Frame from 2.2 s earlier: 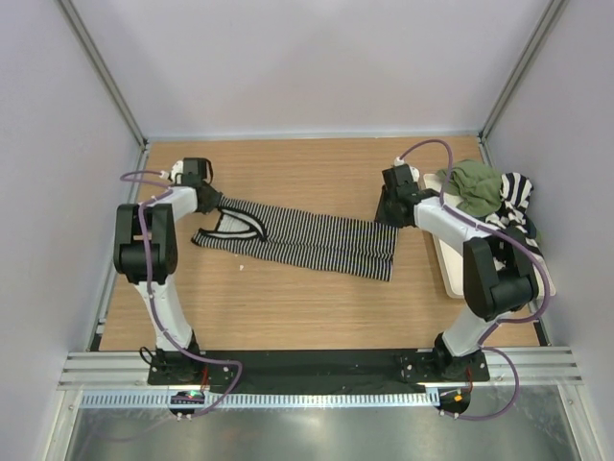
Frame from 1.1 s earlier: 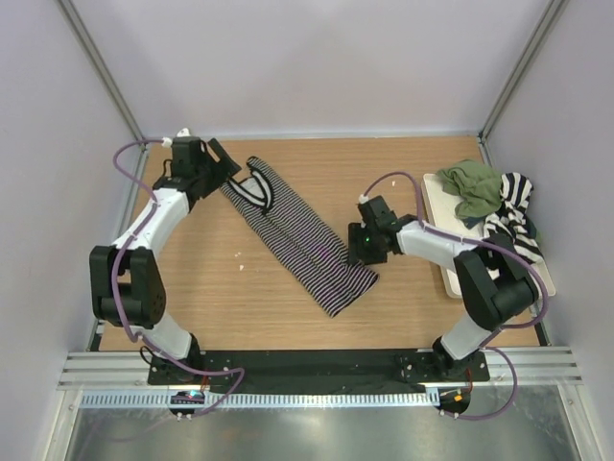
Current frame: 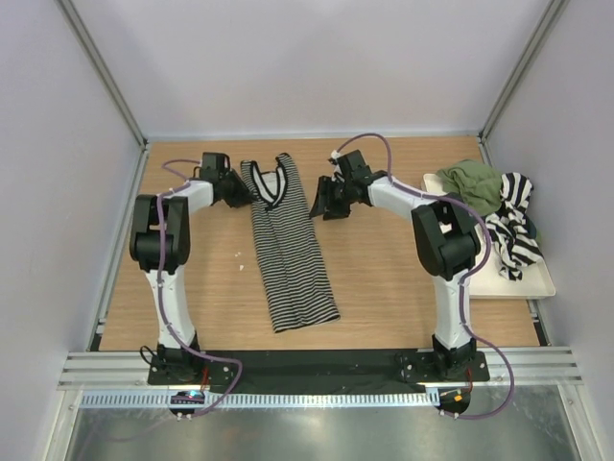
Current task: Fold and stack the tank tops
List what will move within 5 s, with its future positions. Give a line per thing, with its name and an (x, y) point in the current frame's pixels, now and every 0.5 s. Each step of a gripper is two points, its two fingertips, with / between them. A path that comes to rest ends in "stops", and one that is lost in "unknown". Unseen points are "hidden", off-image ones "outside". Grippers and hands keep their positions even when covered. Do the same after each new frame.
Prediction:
thin-striped black and white tank top: (292, 247) (293, 243) (296, 240) (301, 237) (306, 235) (310, 234) (310, 234) (310, 234) stops
robot's left gripper: (254, 200)/(257, 198) (273, 195)/(287, 185) (249, 242)/(271, 231) (242, 278)/(264, 269) (241, 281)/(263, 272) (244, 288)/(270, 276) (268, 295)/(286, 288) (286, 301)/(296, 297) (283, 306)/(291, 302) (280, 309)/(282, 308) (277, 312)/(282, 310)
robot's right gripper: (311, 216)/(324, 218) (334, 216)/(347, 219) (332, 256)/(348, 257) (318, 250)/(333, 252) (323, 239)/(324, 240) (336, 238)/(350, 243) (345, 284)/(358, 287) (346, 308)/(352, 309) (343, 309)/(343, 309) (336, 312)/(351, 314) (338, 312)/(342, 312)

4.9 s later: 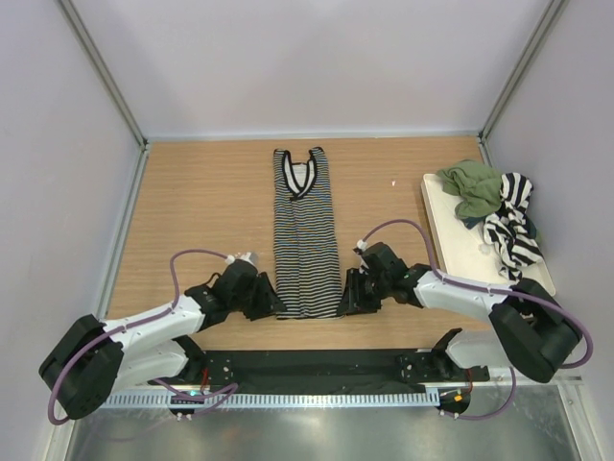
thin-striped black and white tank top: (306, 236) (304, 239) (306, 237) (306, 226) (305, 213) (305, 202) (306, 199) (307, 196) stops
robot's left gripper: (276, 311)/(285, 307) (278, 312)/(278, 312) (280, 300)/(281, 299) (280, 274)/(280, 274) (275, 239)/(276, 239) (279, 216)/(279, 216) (280, 203)/(280, 203) (285, 195)/(285, 194) (276, 196)/(288, 185) (272, 207)/(285, 196) (282, 215)/(295, 207)
robot's right gripper: (337, 312)/(346, 313) (335, 313)/(335, 313) (332, 300)/(332, 300) (332, 266)/(332, 266) (328, 225)/(328, 225) (330, 210)/(331, 210) (328, 197)/(329, 197) (328, 192)/(328, 192) (321, 177)/(341, 187) (330, 192)/(347, 197) (327, 211)/(342, 216)

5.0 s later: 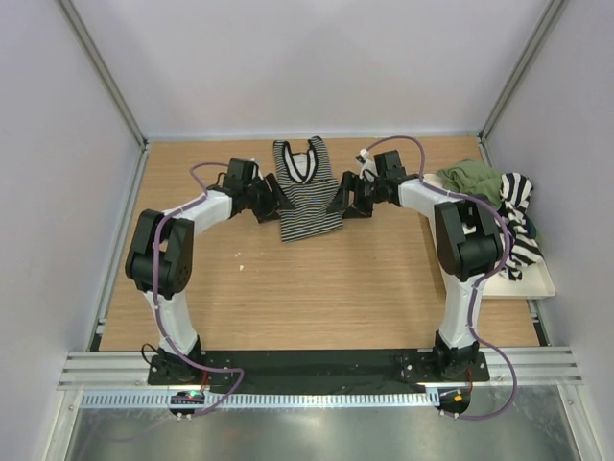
thin-striped black and white tank top: (308, 192) (309, 194) (313, 203) (320, 218) (322, 224) (323, 231) (319, 239) (319, 240) (322, 248) (321, 254) (320, 252)
robot's left gripper: (282, 216)/(295, 207) (283, 214)/(295, 206) (276, 232)/(289, 224) (281, 261)/(294, 255) (287, 270)/(298, 265) (290, 284)/(290, 284) (284, 293)/(286, 292) (279, 295)/(290, 290) (286, 298)/(286, 298) (282, 299)/(282, 299) (284, 289)/(284, 289)
robot's right gripper: (327, 211)/(342, 216) (330, 231)/(339, 235) (336, 245)/(337, 245) (344, 264)/(345, 265) (346, 270)/(346, 270) (348, 278)/(349, 278) (349, 288)/(360, 291) (342, 291)/(351, 293) (346, 303)/(346, 303) (352, 301)/(352, 301) (354, 284)/(354, 284)

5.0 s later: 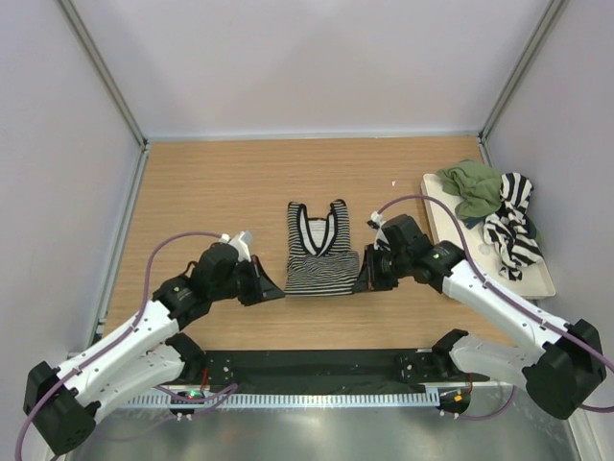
thin-striped black and white tank top: (320, 254) (313, 241) (308, 235) (313, 252) (316, 262) (318, 267) (318, 266) (322, 262) stops
robot's left gripper: (283, 293)/(284, 293) (291, 262)/(291, 262) (290, 253)/(290, 253) (287, 297)/(287, 297) (289, 336)/(294, 335) (310, 276)/(319, 275) (339, 270)/(345, 268) (340, 267)/(345, 265) (332, 263)/(342, 261) (323, 316)/(333, 315) (316, 317)/(328, 316)
robot's right gripper: (355, 289)/(355, 289) (349, 252)/(349, 252) (346, 243)/(347, 243) (355, 288)/(356, 288) (358, 311)/(374, 314) (354, 309)/(374, 316) (344, 297)/(359, 302) (348, 301)/(351, 302) (350, 306)/(358, 309) (354, 309)/(356, 309) (356, 310)/(358, 311)

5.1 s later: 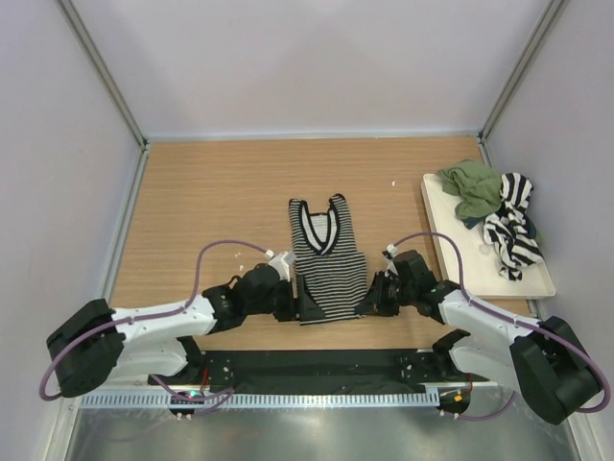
thin-striped black and white tank top: (327, 263) (327, 263) (327, 263) (327, 260) (323, 253) (320, 245) (318, 236) (323, 268) (330, 266) (328, 244) (328, 220)
robot's left gripper: (309, 314)/(324, 312) (289, 324)/(306, 322) (305, 325)/(306, 325) (305, 319)/(306, 318) (300, 298)/(300, 298) (295, 275)/(295, 275) (297, 268)/(297, 268) (309, 315)/(309, 315) (310, 311)/(310, 311) (298, 271)/(299, 271) (300, 232)/(300, 232)
robot's right gripper: (356, 311)/(358, 311) (356, 310)/(358, 311) (356, 311)/(358, 312) (360, 299)/(362, 300) (356, 277)/(358, 278) (348, 258)/(351, 259) (346, 253)/(349, 253) (363, 292)/(365, 293) (363, 285)/(365, 286) (353, 261)/(355, 262) (350, 226)/(352, 228)

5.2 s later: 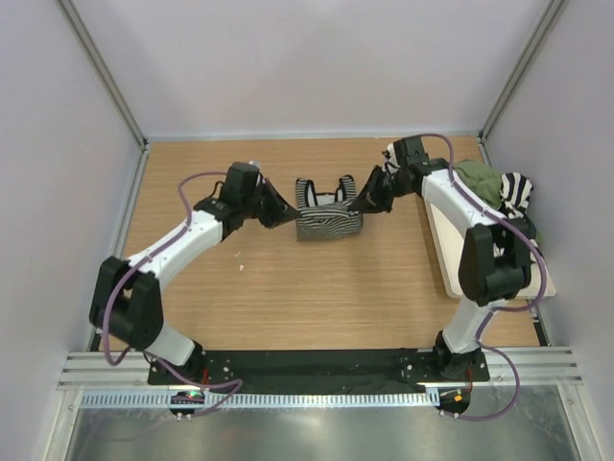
thin-striped black and white tank top: (328, 211) (329, 195) (329, 181) (329, 181) (326, 181) (276, 194) (232, 205) (227, 206) stops
olive green tank top: (473, 187) (473, 187) (473, 187) (473, 187) (473, 187) (473, 187) (473, 187) (473, 187) (472, 188) (465, 187) (460, 185)
robot's left gripper: (299, 215)/(300, 214) (294, 168)/(308, 148) (286, 181)/(306, 164) (291, 193)/(306, 181) (299, 184)/(302, 180) (260, 194)/(260, 194) (184, 236)/(194, 210) (208, 212)/(226, 189) (244, 231)/(269, 218) (248, 237)/(275, 230) (250, 240)/(279, 235)
robot's right gripper: (350, 209)/(352, 211) (343, 148)/(354, 170) (351, 144)/(372, 159) (374, 187)/(393, 194) (386, 185)/(404, 192) (400, 187)/(416, 195) (412, 192)/(428, 200) (450, 184)/(470, 202) (456, 175)/(478, 197) (469, 182)/(470, 183) (384, 123)/(387, 124)

